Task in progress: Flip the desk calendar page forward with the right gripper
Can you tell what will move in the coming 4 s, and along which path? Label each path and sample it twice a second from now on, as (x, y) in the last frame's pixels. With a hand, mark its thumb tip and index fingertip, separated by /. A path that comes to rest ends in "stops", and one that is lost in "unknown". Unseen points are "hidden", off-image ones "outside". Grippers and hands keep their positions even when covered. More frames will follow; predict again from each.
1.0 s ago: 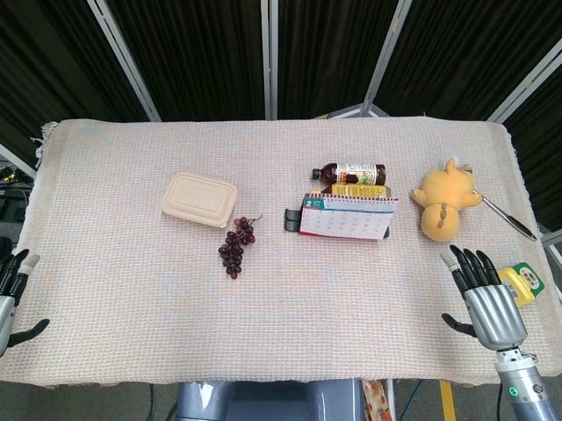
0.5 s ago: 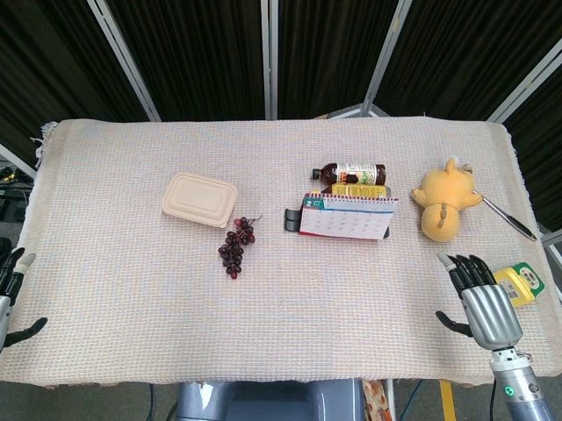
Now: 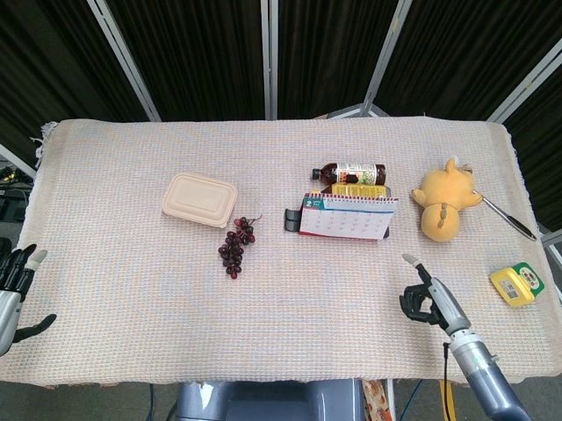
spiral-bound desk calendar: (348, 217) (348, 217) (348, 217) (348, 217) (344, 211) (341, 211) (339, 203) (342, 201) (340, 207)
right robot hand: (401, 297)/(404, 255) (380, 280)/(385, 246) (371, 277)/(378, 246) (369, 271)/(374, 239) (360, 257)/(365, 228) (343, 246)/(351, 223) (364, 217)/(356, 193) (359, 226)/(364, 175) (358, 237)/(360, 186)

